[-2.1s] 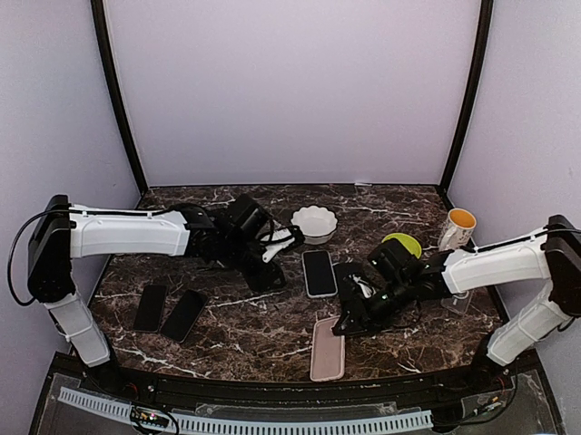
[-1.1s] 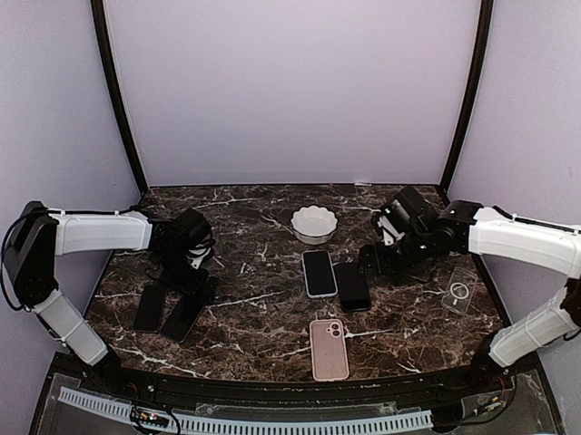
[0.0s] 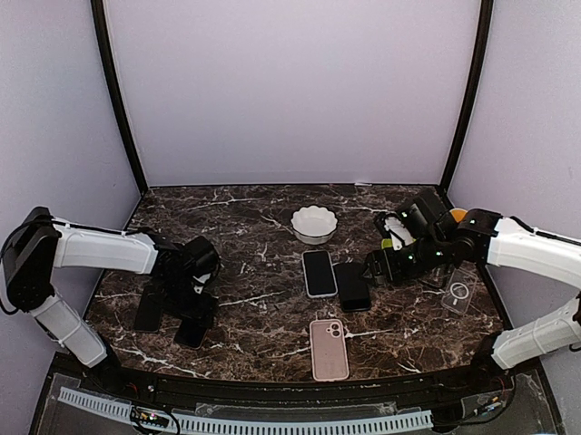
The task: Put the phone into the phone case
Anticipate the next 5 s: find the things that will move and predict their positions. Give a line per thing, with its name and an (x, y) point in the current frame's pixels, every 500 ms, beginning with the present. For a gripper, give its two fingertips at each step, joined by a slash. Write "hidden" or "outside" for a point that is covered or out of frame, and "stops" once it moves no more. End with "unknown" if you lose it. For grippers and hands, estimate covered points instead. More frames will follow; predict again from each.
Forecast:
black phone: (195, 324) (233, 287) (250, 268) (271, 278) (325, 327) (330, 339) (330, 345) (328, 347) (326, 349) (321, 352) (321, 352)
robot's left gripper: (186, 319)/(211, 327) (224, 291)/(248, 305) (240, 268)/(264, 285) (245, 263)/(271, 283) (266, 298)/(282, 329) (267, 308)/(281, 339) (270, 309)/(284, 340) (275, 308)/(287, 339) (285, 326)/(290, 341) (293, 331)/(296, 345) (272, 290)/(281, 305)
robot's right gripper: (360, 276)/(387, 272) (299, 274)/(321, 271) (249, 254)/(260, 252) (257, 260)/(259, 259) (326, 314)/(326, 312) (328, 327)/(329, 326) (326, 333)/(328, 330) (328, 319)/(341, 308) (338, 343)/(344, 340) (333, 347)/(337, 346) (305, 347)/(342, 332)

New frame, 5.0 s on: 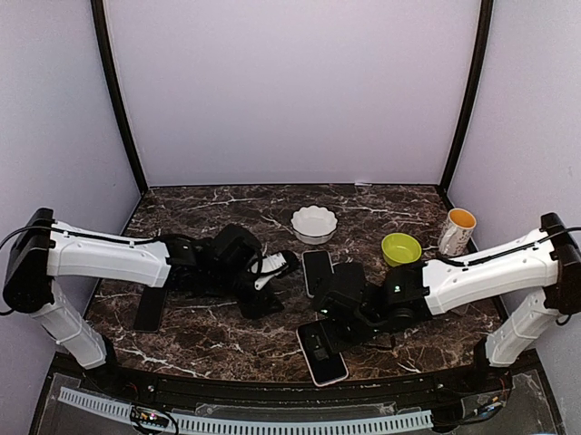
pink phone case: (321, 353) (321, 353) (324, 353) (312, 292) (305, 258) (298, 285) (294, 309) (294, 315) (297, 298) (296, 287) (287, 281)
black phone: (321, 352) (321, 352) (324, 351) (313, 292) (305, 258) (298, 287) (294, 311) (294, 316) (297, 300) (296, 288) (287, 281)
robot's left gripper: (275, 293)/(283, 309) (263, 286)/(274, 302) (263, 287)/(274, 302) (270, 263)/(293, 285) (294, 245)/(303, 251) (301, 258)/(302, 261) (297, 306)/(296, 312) (296, 306)/(295, 314) (297, 286)/(297, 288) (294, 269)/(295, 272) (255, 226)/(279, 239)
robot's right gripper: (308, 345)/(344, 331) (306, 368)/(342, 352) (310, 366)/(340, 354) (300, 318)/(332, 304) (290, 286)/(325, 270) (292, 294)/(329, 266) (308, 305)/(315, 284) (306, 299)/(306, 297) (312, 286)/(313, 282) (302, 299)/(305, 284) (291, 275)/(292, 274)

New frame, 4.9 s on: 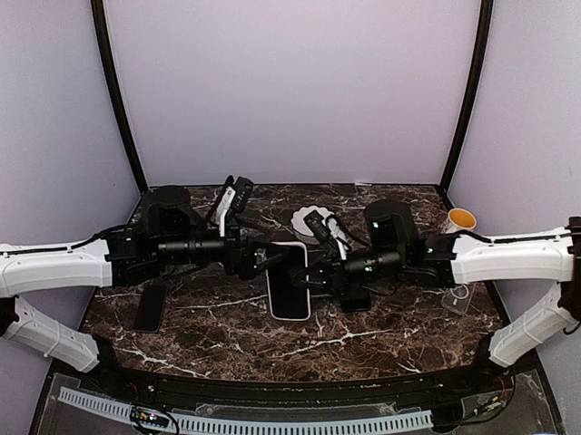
clear phone case with white ring: (459, 290) (459, 290) (459, 290) (459, 290) (458, 288) (459, 287) (397, 320) (365, 334) (350, 339) (337, 343) (337, 343)
robot's left gripper: (271, 232)/(288, 251) (211, 257)/(243, 262) (209, 257)/(241, 262) (209, 256)/(240, 263) (210, 255)/(241, 263) (209, 254)/(240, 263) (209, 258)/(240, 267) (202, 263)/(234, 268) (166, 270)/(199, 266) (128, 294)/(159, 279) (141, 310)/(169, 298)
robot's right gripper: (293, 280)/(294, 278) (287, 274)/(288, 274) (290, 269)/(302, 269) (421, 261)/(435, 263) (445, 282)/(457, 287) (448, 281)/(448, 281) (397, 300)/(397, 300) (322, 345)/(322, 345) (286, 331)/(323, 326) (305, 331)/(341, 318) (309, 331)/(344, 318)

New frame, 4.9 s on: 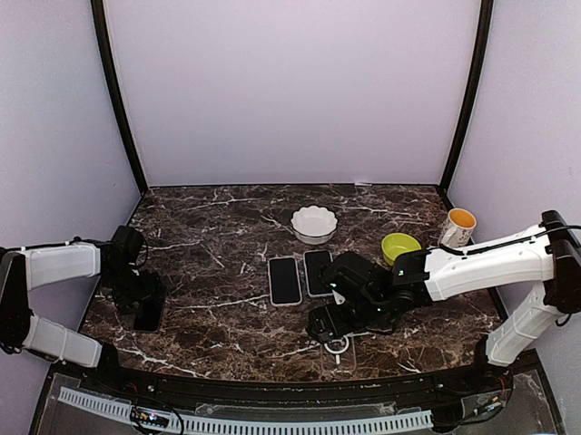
black phone with metallic edge: (150, 308) (171, 307) (187, 303) (238, 298) (272, 290) (297, 264) (340, 184) (344, 184) (320, 184) (315, 203) (314, 210)
robot's left gripper: (137, 311)/(165, 298) (157, 312)/(190, 307) (165, 308)/(191, 306) (232, 298)/(251, 317) (259, 280)/(273, 310) (257, 254)/(278, 296) (301, 198)/(311, 230) (320, 186)/(320, 187) (306, 188)/(307, 188) (299, 203)/(301, 203) (302, 204)/(304, 205)
robot's right gripper: (309, 331)/(344, 318) (310, 332)/(344, 319) (310, 332)/(345, 319) (302, 291)/(330, 280) (276, 282)/(289, 277) (306, 264)/(307, 263) (370, 183)/(370, 181) (373, 186)/(373, 184) (356, 208)/(381, 170) (311, 219)/(337, 172) (296, 228)/(317, 180)

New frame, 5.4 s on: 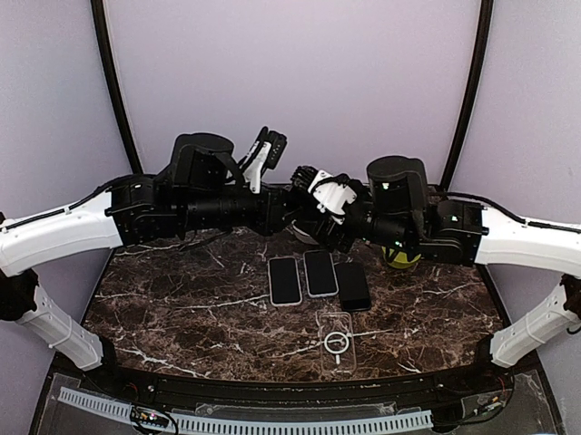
clear phone case with white ring: (337, 343) (337, 343) (337, 343) (337, 343) (337, 343) (337, 343) (337, 343) (337, 343) (336, 344) (328, 349) (321, 353)
black phone with metallic edge: (313, 211) (335, 272) (338, 335) (337, 338) (337, 341) (337, 342) (337, 342) (337, 342) (336, 343) (328, 347) (321, 351)
robot's left gripper: (300, 202)/(308, 205) (267, 250)/(293, 278) (262, 266)/(287, 294) (263, 267)/(288, 295) (262, 267)/(287, 295) (278, 291)/(294, 315) (314, 314)/(323, 327) (316, 330)/(323, 338) (313, 332)/(320, 340) (303, 345)/(309, 355) (300, 355)/(304, 363)
robot's right gripper: (298, 219)/(317, 188) (333, 290)/(361, 286) (323, 326)/(352, 327) (321, 332)/(351, 331) (318, 335)/(357, 333) (312, 331)/(352, 329) (333, 325)/(361, 327) (330, 328)/(351, 330) (337, 336)/(352, 336) (340, 345)/(342, 345) (336, 354)/(336, 354)

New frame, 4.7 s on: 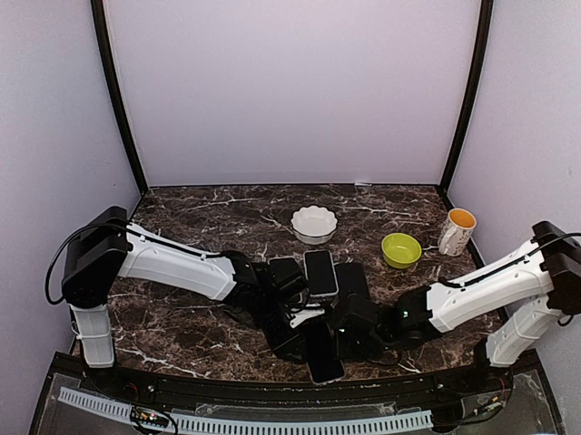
clear phone case with white ring: (321, 353) (320, 353) (320, 353) (320, 353) (315, 314) (307, 269) (303, 260) (300, 288) (297, 295) (301, 291) (315, 334)
black phone with metallic edge: (321, 351) (320, 351) (320, 351) (320, 351) (315, 313) (307, 269) (303, 260) (300, 289) (297, 297) (301, 292) (315, 334)
robot's left gripper: (301, 355)/(305, 363) (299, 347)/(303, 355) (285, 300)/(292, 310) (281, 305)/(288, 315) (275, 294)/(289, 310) (287, 256)/(302, 270) (299, 257)/(300, 259) (294, 279)/(294, 282) (293, 287)/(292, 290) (287, 258)/(288, 280) (247, 267)/(262, 274)
robot's right gripper: (336, 350)/(336, 350) (338, 357)/(347, 356) (305, 362)/(346, 353) (305, 368)/(337, 359) (309, 356)/(340, 347) (292, 293)/(325, 282) (288, 290)/(322, 273) (312, 287)/(338, 255) (296, 277)/(296, 275) (301, 269)/(302, 266) (315, 314)/(317, 314)

